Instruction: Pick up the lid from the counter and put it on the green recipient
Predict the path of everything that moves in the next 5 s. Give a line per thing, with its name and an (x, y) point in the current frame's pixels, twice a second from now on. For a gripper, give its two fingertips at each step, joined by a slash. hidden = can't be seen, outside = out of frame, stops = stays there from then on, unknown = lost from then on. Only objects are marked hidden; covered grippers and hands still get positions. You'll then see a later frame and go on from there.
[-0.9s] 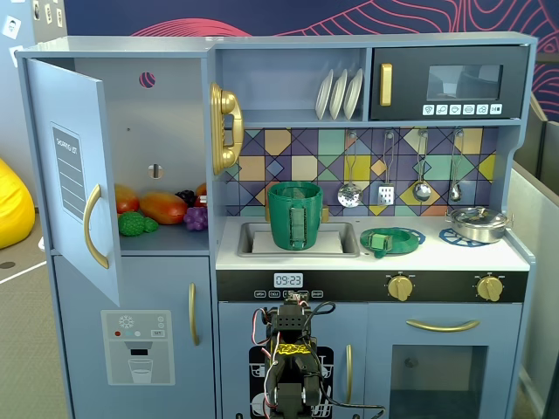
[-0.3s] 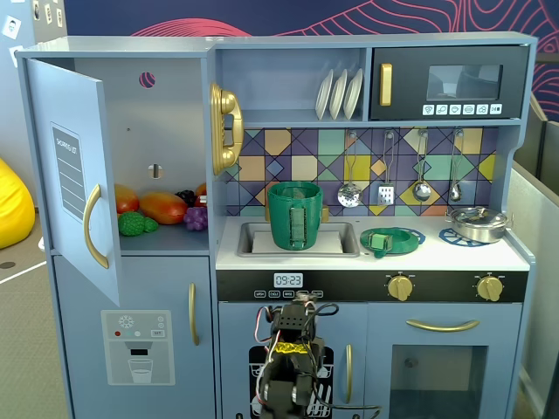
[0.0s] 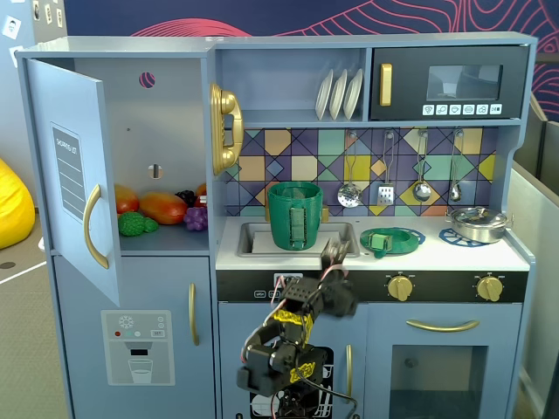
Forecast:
green plastic lid: (390, 241) (390, 241) (390, 241) (390, 241) (390, 241) (390, 241) (378, 239) (383, 207) (346, 193) (309, 179) (294, 174)
black robot gripper: (338, 276)/(345, 278) (366, 247)/(390, 249) (375, 249)/(400, 256) (374, 244)/(396, 248) (373, 238)/(393, 241) (376, 237)/(390, 239) (369, 236)/(383, 237) (372, 205)/(386, 207) (337, 192)/(351, 193) (302, 178)/(316, 179) (288, 173)/(302, 173)

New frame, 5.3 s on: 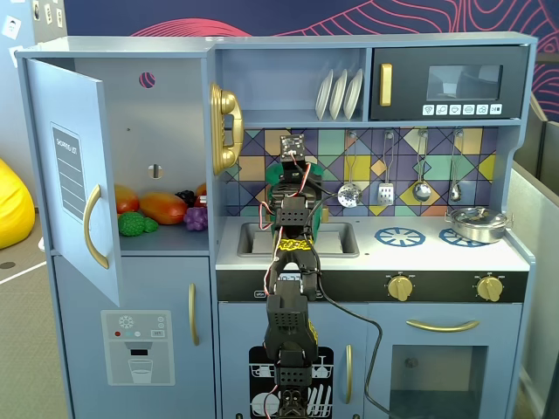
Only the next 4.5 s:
green plastic lid: (293, 175) (293, 177) (295, 188) stops
black robot gripper: (287, 173)/(301, 173) (288, 175)/(302, 175) (290, 184)/(304, 184) (287, 185)/(307, 186) (271, 179)/(307, 181) (272, 202)/(306, 203) (288, 264)/(307, 265) (294, 301)/(302, 301) (294, 312)/(299, 312) (293, 312)/(298, 312)

